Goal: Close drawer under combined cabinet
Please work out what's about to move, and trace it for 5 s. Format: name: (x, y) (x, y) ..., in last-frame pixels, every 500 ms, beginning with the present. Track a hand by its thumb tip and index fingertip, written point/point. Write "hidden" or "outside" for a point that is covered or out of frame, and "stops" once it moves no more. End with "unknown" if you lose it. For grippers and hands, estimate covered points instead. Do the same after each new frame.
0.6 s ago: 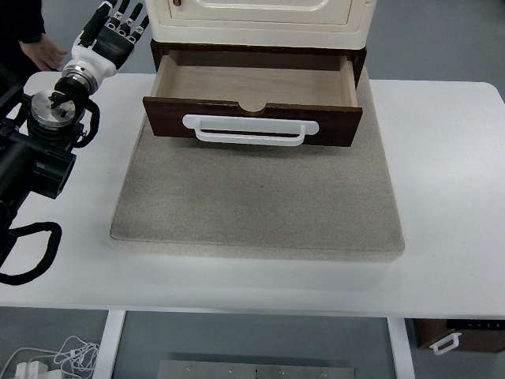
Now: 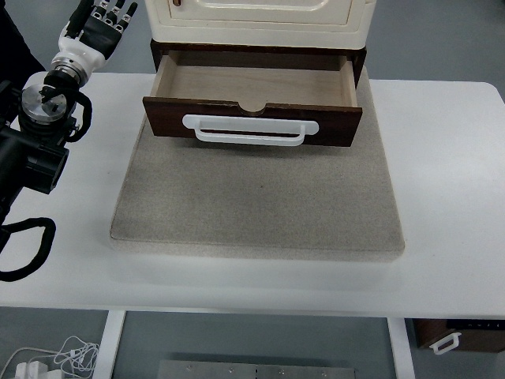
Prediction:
dark wooden drawer with white handle: (254, 101) (254, 101) (254, 101) (254, 101) (254, 101) (254, 101) (254, 101) (254, 100) (255, 95) (256, 89) (257, 84)
black and white five-fingered robot hand: (88, 0)/(98, 0) outside outside outside outside (255, 232)/(322, 166) (250, 226)/(306, 168) (243, 213)/(284, 167) (243, 195)/(279, 150) (244, 175)/(275, 132) (239, 158)/(265, 114)

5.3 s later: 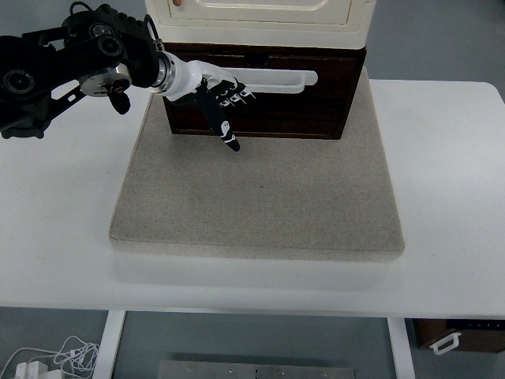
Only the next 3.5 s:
black and white five-fingered robot hand: (238, 150)/(261, 105) (244, 143)/(266, 94) (285, 92)/(326, 31) outside outside outside outside (80, 7)/(86, 0)

